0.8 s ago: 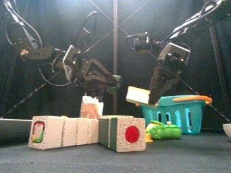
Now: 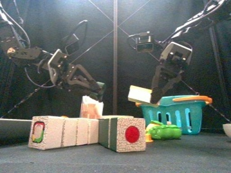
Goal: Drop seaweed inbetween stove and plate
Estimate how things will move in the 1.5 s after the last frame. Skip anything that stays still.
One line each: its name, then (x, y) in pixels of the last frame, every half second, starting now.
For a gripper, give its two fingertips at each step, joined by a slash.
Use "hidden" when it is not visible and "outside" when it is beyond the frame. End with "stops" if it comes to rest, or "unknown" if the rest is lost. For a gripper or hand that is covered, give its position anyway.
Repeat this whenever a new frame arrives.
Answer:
green seaweed block: (96, 91) (64, 93) (39, 100) (31, 114)
left gripper: (100, 92)/(95, 96) (65, 92)/(61, 96) (39, 100)/(35, 101) (35, 112)/(29, 110)

